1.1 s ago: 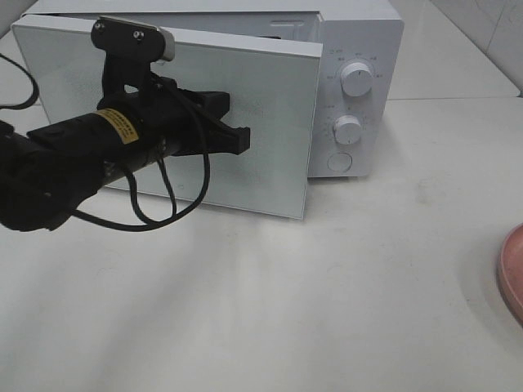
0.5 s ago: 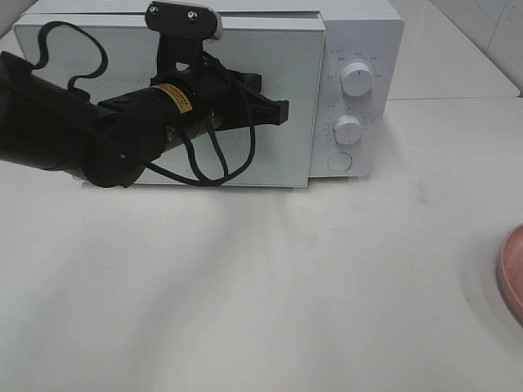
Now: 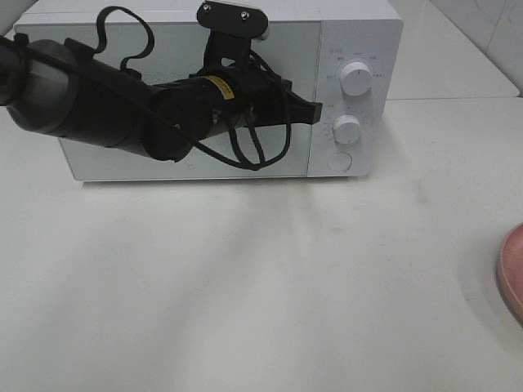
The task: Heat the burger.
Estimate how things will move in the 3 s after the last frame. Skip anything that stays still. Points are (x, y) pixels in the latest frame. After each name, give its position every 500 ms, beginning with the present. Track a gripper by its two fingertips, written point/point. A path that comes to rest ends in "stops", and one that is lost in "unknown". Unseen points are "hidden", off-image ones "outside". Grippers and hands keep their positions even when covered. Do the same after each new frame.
black gripper: (320, 112)/(291, 87) (318, 123)/(293, 105) (312, 160)/(301, 137) (232, 248)/(243, 227) (65, 260)/(74, 242) outside outside

